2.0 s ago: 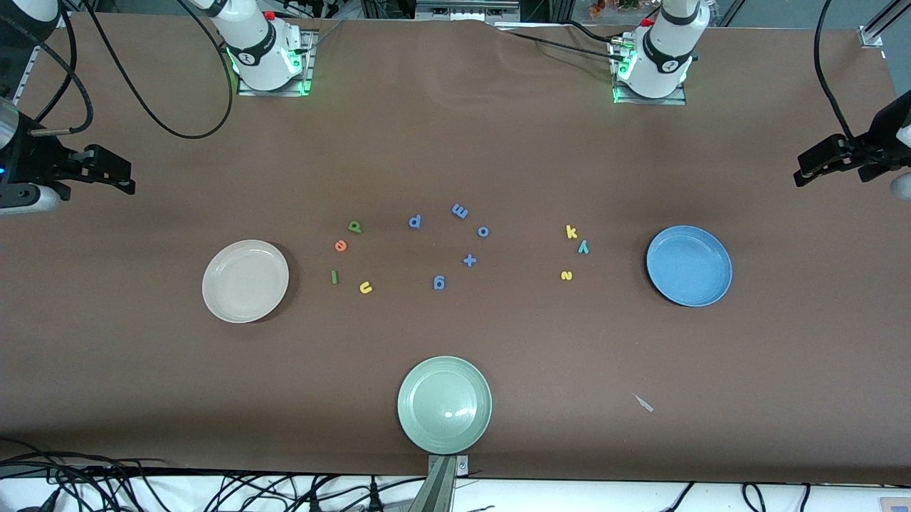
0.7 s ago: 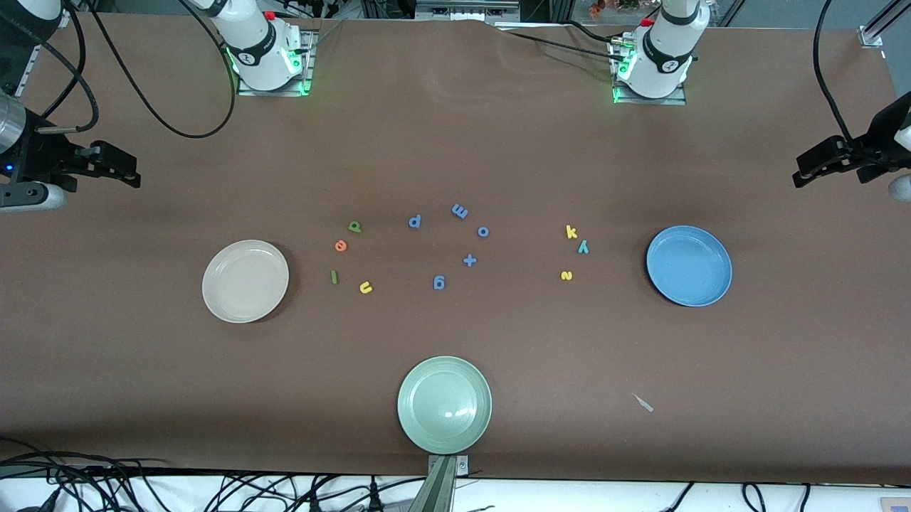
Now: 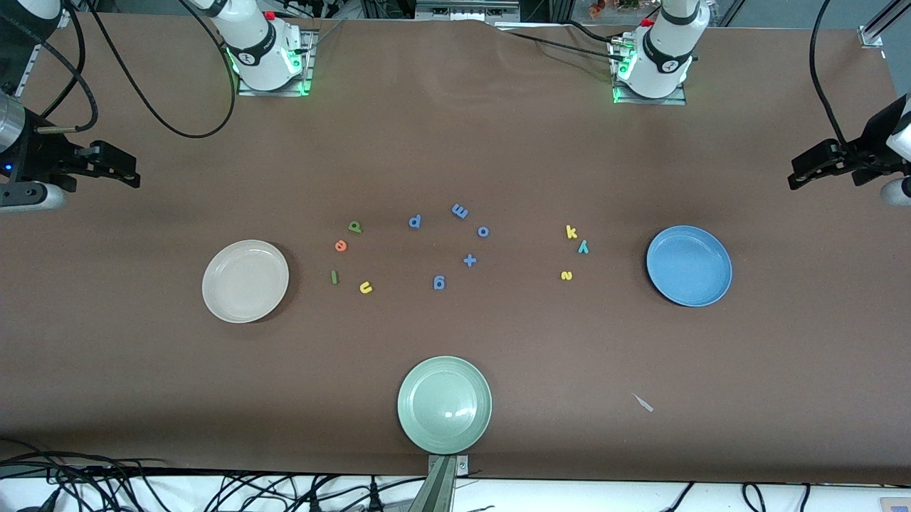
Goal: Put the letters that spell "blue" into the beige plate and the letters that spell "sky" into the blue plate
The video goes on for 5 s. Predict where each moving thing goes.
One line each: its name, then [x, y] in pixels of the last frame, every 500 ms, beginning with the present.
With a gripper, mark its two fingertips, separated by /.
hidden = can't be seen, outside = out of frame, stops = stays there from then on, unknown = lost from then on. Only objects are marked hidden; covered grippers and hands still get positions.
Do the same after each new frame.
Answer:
robot's left gripper: [791, 183]/[850, 180] [789, 183]/[848, 180] [788, 185]/[847, 182] [759, 201]/[815, 199] [683, 229]/[731, 231] [623, 246]/[664, 251] [590, 251]/[625, 256] [586, 250]/[615, 254] [572, 248]/[595, 251] stops
robot's right gripper: [79, 187]/[136, 183] [79, 187]/[136, 186] [79, 188]/[136, 188] [78, 189]/[135, 190] [77, 190]/[135, 191] [77, 190]/[134, 191] [81, 195]/[137, 195] [101, 219]/[154, 219] [197, 255]/[243, 255] [295, 262]/[335, 268] [310, 275]/[347, 280]

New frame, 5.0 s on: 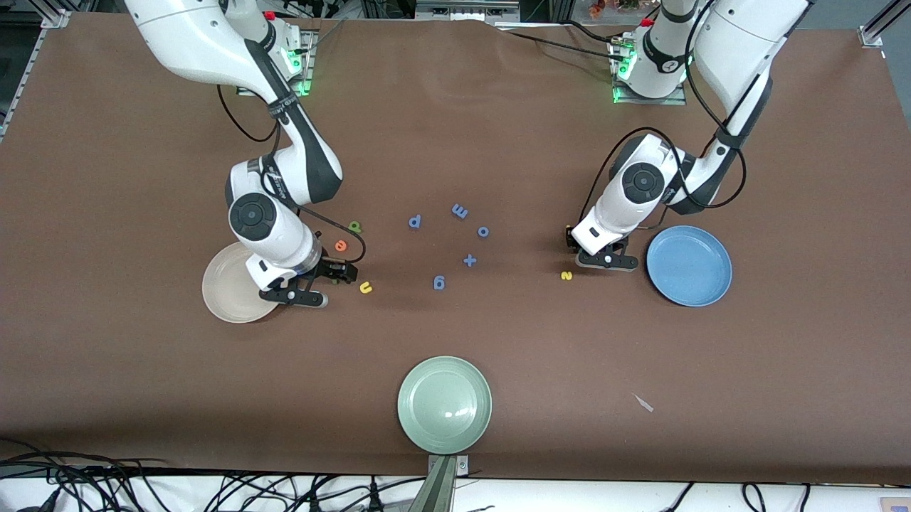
green letter l: [335, 276] [335, 276] [335, 276] [335, 276] hidden hidden [278, 280] stops
robot's left gripper: [576, 249]/[595, 251] [577, 249]/[593, 251] [580, 250]/[590, 251] [585, 256]/[595, 256] [627, 270]/[637, 269] [683, 275]/[693, 275] [682, 270]/[704, 269] [638, 266]/[664, 264] [591, 265]/[614, 260] [569, 276]/[589, 264] [572, 285]/[584, 265]
robot's right gripper: [310, 276]/[347, 281] [315, 276]/[348, 280] [319, 277]/[345, 280] [325, 276]/[340, 278] [324, 282]/[328, 282] [257, 282]/[261, 282] [248, 269]/[271, 268] [301, 253]/[326, 257] [318, 242]/[344, 249] [326, 240]/[352, 246] [331, 244]/[355, 249]

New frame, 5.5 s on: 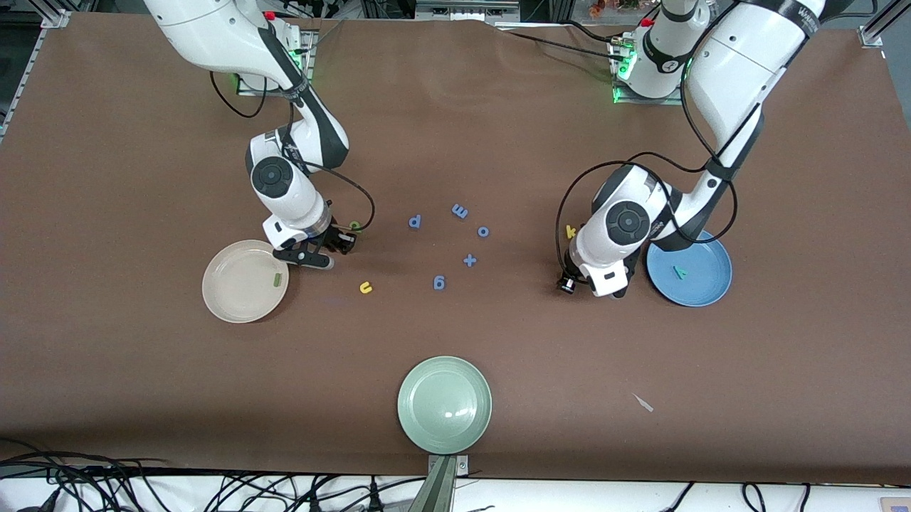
yellow letter s: hidden [567, 276] hidden hidden [572, 280] [622, 277] [675, 270] hidden hidden hidden hidden
robot's left gripper: [560, 283]/[569, 262] [565, 286]/[572, 266] [560, 283]/[566, 264] [568, 282]/[571, 274] [574, 285]/[576, 277] [620, 282]/[624, 273] [679, 275]/[684, 267] [686, 262]/[692, 255] [684, 265]/[699, 246] [645, 263]/[663, 245] [594, 244]/[613, 230]
robot's right gripper: [333, 250]/[344, 252] [309, 254]/[320, 255] [245, 267]/[258, 267] [252, 261]/[282, 261] [312, 241]/[340, 246] [344, 222]/[370, 228] [341, 222]/[366, 226] [340, 225]/[363, 229] [347, 229]/[360, 231] [326, 237]/[340, 239] [243, 269]/[259, 269]

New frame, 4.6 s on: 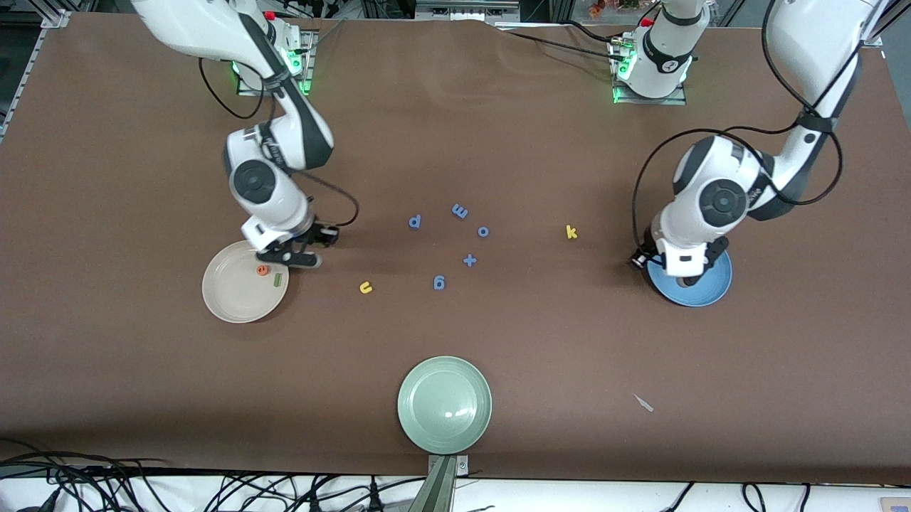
robot's left gripper: [634, 260]/[650, 242] [586, 243]/[606, 232] [575, 245]/[598, 240] [568, 236]/[591, 235] [563, 233]/[584, 233] [562, 232]/[581, 232] [564, 232]/[580, 231] [567, 232]/[576, 232] [592, 240]/[601, 238] [647, 249]/[656, 247] [672, 253]/[682, 251]
robot's right gripper: [313, 242]/[327, 244] [239, 272]/[255, 272] [248, 278]/[270, 278] [300, 282]/[324, 286] [352, 283]/[380, 289] [352, 281]/[380, 289] [356, 281]/[382, 288] [353, 285]/[376, 291] [357, 287]/[370, 291] [332, 294]/[344, 296] [255, 294]/[268, 294]

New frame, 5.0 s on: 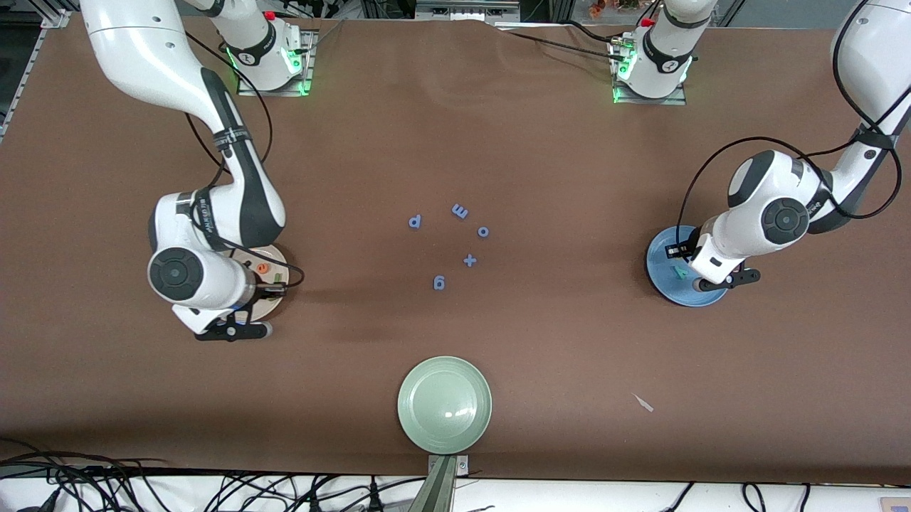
robot's left gripper: [673, 253]/[682, 251] [665, 254]/[689, 249] [690, 270]/[721, 257] [763, 258]/[808, 235] [761, 252]/[804, 231] [776, 225]/[824, 204] [782, 205]/[831, 183] [785, 175]/[841, 163] [777, 174]/[831, 166] stops
robot's right gripper: [260, 294]/[273, 294] [239, 287]/[252, 285] [228, 286]/[255, 283] [216, 283]/[246, 281] [179, 247]/[226, 242] [141, 217]/[196, 212] [118, 214]/[172, 212] [105, 198]/[160, 196] [90, 197]/[147, 195] [62, 195]/[123, 196] [61, 196]/[122, 196]

